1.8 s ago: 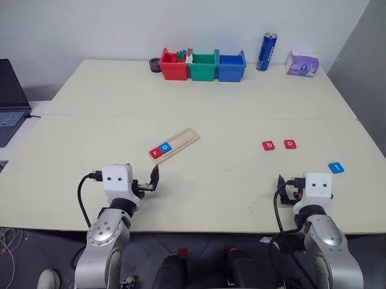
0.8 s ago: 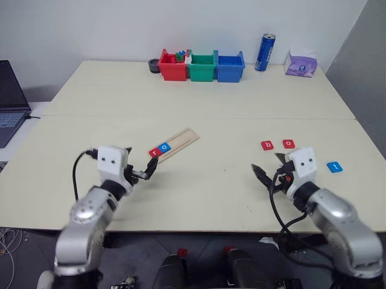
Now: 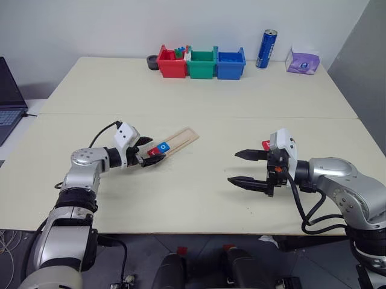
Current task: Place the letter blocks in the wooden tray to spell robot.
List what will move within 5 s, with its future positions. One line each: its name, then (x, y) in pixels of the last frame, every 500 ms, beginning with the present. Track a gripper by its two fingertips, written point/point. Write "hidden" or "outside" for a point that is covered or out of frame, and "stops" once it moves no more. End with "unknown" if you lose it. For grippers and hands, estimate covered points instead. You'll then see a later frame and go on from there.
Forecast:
wooden tray: (173, 145) (173, 145) (182, 158) (192, 174) (201, 187) (200, 186) (200, 186) (200, 185) (199, 182) stops
red letter r block: (154, 152) (154, 153) (161, 162) (170, 174) (177, 183) (177, 182) (176, 182) stops
blue letter o block: (163, 147) (163, 148) (172, 159) (182, 173) (191, 184) (190, 183) (190, 183) (190, 182) stops
left gripper: (153, 140)/(166, 154) (155, 144)/(168, 159) (164, 153)/(172, 171) (175, 165)/(178, 185) (185, 175)/(183, 197) (184, 173)/(183, 197) (184, 173)/(183, 197) (183, 173)/(183, 196) (183, 170)/(182, 194) (188, 165)/(190, 190) (202, 153)/(208, 179)
right gripper: (227, 179)/(235, 155) (226, 176)/(234, 153) (228, 183)/(235, 158) (230, 191)/(237, 164) (232, 198)/(238, 168) (232, 196)/(238, 168) (231, 194)/(237, 166) (230, 192)/(236, 165) (230, 192)/(236, 164) (235, 181)/(246, 158) (249, 156)/(270, 145)

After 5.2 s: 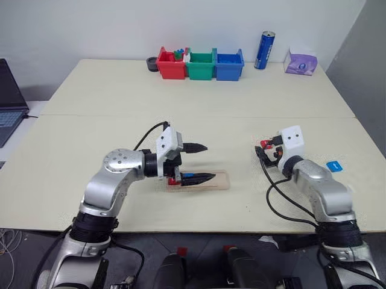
red letter b block: (268, 145) (268, 145) (268, 147) (256, 187) (255, 190) (255, 190) (255, 190) (244, 186) (218, 174) (207, 174) (205, 177)
left gripper: (208, 149)/(216, 175) (208, 144)/(217, 170) (207, 143)/(218, 169) (205, 154)/(213, 180) (206, 155)/(214, 181) (208, 166)/(212, 195) (209, 172)/(210, 203) (199, 171)/(200, 201) (173, 164)/(176, 192) (165, 161)/(168, 189) (167, 162)/(170, 191)
right gripper: (255, 146)/(280, 140) (260, 147)/(278, 142) (263, 148)/(275, 145) (250, 190)/(263, 185) (245, 182)/(270, 173) (251, 194)/(262, 174) (252, 200)/(256, 178) (242, 193)/(244, 179) (216, 181)/(218, 168) (206, 180)/(207, 167) (204, 183)/(205, 170)

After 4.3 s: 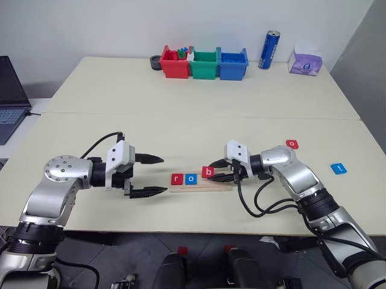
red letter b block: (208, 172) (206, 176) (204, 178) (202, 178) (202, 178) (204, 179) (204, 178) (202, 178) stops
red letter o block: (292, 144) (290, 144) (289, 143) (289, 143) hidden hidden (292, 145) (290, 144) (283, 152) (259, 186) (258, 189)
left gripper: (165, 161)/(168, 188) (167, 162)/(170, 190) (168, 162)/(171, 191) (168, 163)/(171, 192) (169, 162)/(172, 190) (171, 158)/(174, 186) (195, 145)/(203, 172) (215, 141)/(225, 167) (229, 142)/(240, 167) (221, 161)/(228, 190) (223, 161)/(230, 190)
right gripper: (207, 178)/(208, 166) (205, 182)/(206, 169) (203, 184)/(204, 171) (201, 184)/(202, 172) (208, 177)/(211, 161) (222, 167)/(227, 144) (248, 158)/(257, 142) (267, 151)/(278, 143) (276, 153)/(289, 151) (251, 184)/(267, 180) (247, 157)/(274, 151)

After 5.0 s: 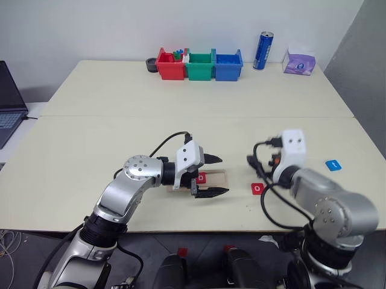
red letter o block: (258, 189) (258, 189) (254, 187) (234, 178) (220, 173) (214, 176) stops
left gripper: (223, 161)/(230, 190) (223, 164)/(226, 194) (219, 165)/(220, 196) (199, 162)/(201, 192) (186, 161)/(188, 190) (181, 164)/(184, 193) (179, 165)/(182, 194) (179, 164)/(183, 192) stops
right gripper: (247, 157)/(274, 151) (251, 184)/(263, 167) (248, 201)/(251, 178) (229, 187)/(232, 170) (216, 180)/(218, 166) (210, 183)/(212, 170) (208, 184)/(210, 171) (209, 183)/(210, 171) (211, 185)/(211, 168) (213, 187)/(213, 166) (216, 181)/(217, 170)

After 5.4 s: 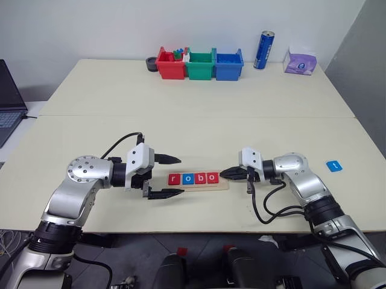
blue letter t block: (335, 167) (335, 167) (335, 167) (337, 167) hidden (334, 166) (335, 165) (314, 167) (261, 174) (259, 177) (258, 179)
left gripper: (182, 161)/(185, 190) (181, 163)/(184, 191) (180, 163)/(183, 192) (191, 159)/(196, 188) (244, 149)/(254, 177) (261, 149)/(273, 176) (263, 151)/(275, 179) (251, 156)/(262, 184) (218, 167)/(226, 196) (211, 162)/(219, 190) (211, 156)/(220, 184)
right gripper: (220, 176)/(220, 174) (216, 178)/(216, 176) (215, 179)/(215, 176) (237, 176)/(242, 169) (287, 167)/(307, 154) (315, 163)/(336, 156) (324, 165)/(339, 158) (307, 170)/(317, 163) (255, 176)/(266, 170) (256, 168)/(269, 155) (257, 155)/(273, 134)

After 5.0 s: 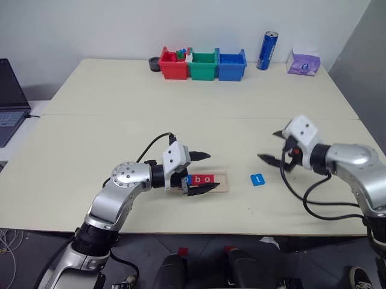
blue letter t block: (258, 179) (258, 172) (253, 180) (249, 176) (230, 170) (223, 177) (220, 178) stops
left gripper: (211, 156)/(220, 184) (217, 158)/(223, 187) (216, 158)/(221, 187) (212, 157)/(217, 186) (193, 153)/(197, 181) (186, 158)/(190, 187) stops
right gripper: (257, 155)/(273, 134) (255, 191)/(258, 168) (252, 189)/(255, 167) (247, 182)/(249, 171) (228, 176)/(229, 164) (220, 183)/(222, 171) (218, 184)/(219, 172) (218, 185)/(217, 169) (226, 177)/(227, 154) (226, 176)/(227, 170) (223, 176)/(223, 175)

